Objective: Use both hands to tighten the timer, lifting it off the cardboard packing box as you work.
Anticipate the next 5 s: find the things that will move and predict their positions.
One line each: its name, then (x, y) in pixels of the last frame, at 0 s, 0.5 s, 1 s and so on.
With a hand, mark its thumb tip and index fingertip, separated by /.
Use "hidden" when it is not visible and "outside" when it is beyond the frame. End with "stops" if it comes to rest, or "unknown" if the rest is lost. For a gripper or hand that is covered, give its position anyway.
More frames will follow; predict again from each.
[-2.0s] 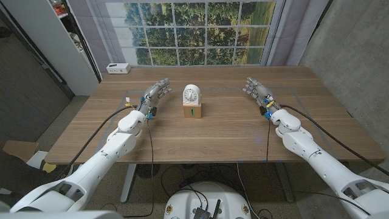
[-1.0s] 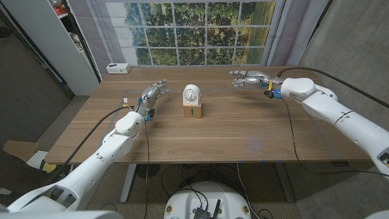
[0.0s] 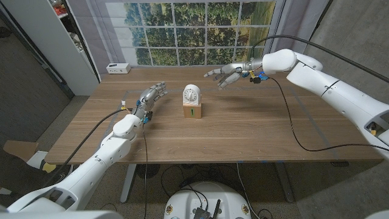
white kitchen timer: (191, 95) (191, 95) (191, 95) (191, 95) (191, 95) (191, 95) (194, 97) (194, 97) (196, 94) (194, 86) (194, 81)
left robot hand: (167, 92)/(164, 82) (167, 92)/(164, 83) (168, 94)/(164, 83) (167, 95)/(164, 85) (167, 95)/(164, 85) (166, 96)/(163, 86) (167, 96)/(163, 86) (167, 95)/(164, 85) (168, 94)/(165, 84) (168, 91)/(167, 81) (171, 84)/(170, 75)
right robot hand: (219, 89)/(204, 76) (214, 91)/(196, 81) (206, 92)/(186, 84) (202, 93)/(181, 85) (201, 93)/(181, 87) (202, 93)/(181, 89) (203, 95)/(183, 92) (204, 94)/(184, 92) (205, 91)/(186, 89) (204, 85)/(186, 80) (203, 82)/(187, 74)

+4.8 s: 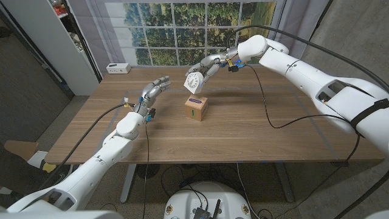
left robot hand: (170, 86)/(168, 77) (174, 81)/(172, 71) (178, 77)/(176, 68) (181, 76)/(181, 68) (183, 78)/(184, 70) (183, 78)/(185, 71) (184, 78)/(185, 71) (184, 78)/(186, 71) (185, 79)/(187, 71) (186, 78)/(190, 70) (190, 77)/(194, 69)
right robot hand: (203, 82)/(186, 75) (203, 81)/(188, 72) (201, 81)/(188, 71) (199, 80)/(186, 70) (197, 79)/(184, 69) (195, 79)/(183, 69) (195, 78)/(183, 68) (195, 79)/(183, 68) (197, 79)/(184, 68) stops

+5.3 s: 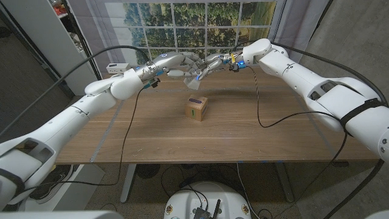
left robot hand: (191, 75)/(197, 69) (190, 70)/(196, 65) (189, 67)/(191, 62) (186, 69)/(187, 62) (184, 69)/(186, 63) (186, 71)/(187, 65) (184, 72)/(188, 66) (185, 73)/(188, 66) (185, 73)/(189, 66) (186, 72)/(190, 66) (188, 72)/(193, 65)

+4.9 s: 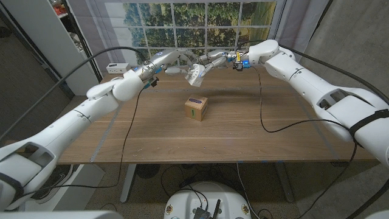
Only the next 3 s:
left robot hand: (187, 72)/(192, 65) (189, 71)/(196, 63) (192, 66)/(198, 61) (195, 61)/(200, 58) (193, 57)/(195, 52) (183, 54)/(185, 47) (171, 52)/(172, 46)
right robot hand: (202, 75)/(190, 63) (202, 75)/(191, 64) (202, 74)/(191, 63) (202, 73)/(191, 63) (204, 71)/(191, 62) (206, 72)/(192, 61) (210, 72)/(195, 60)

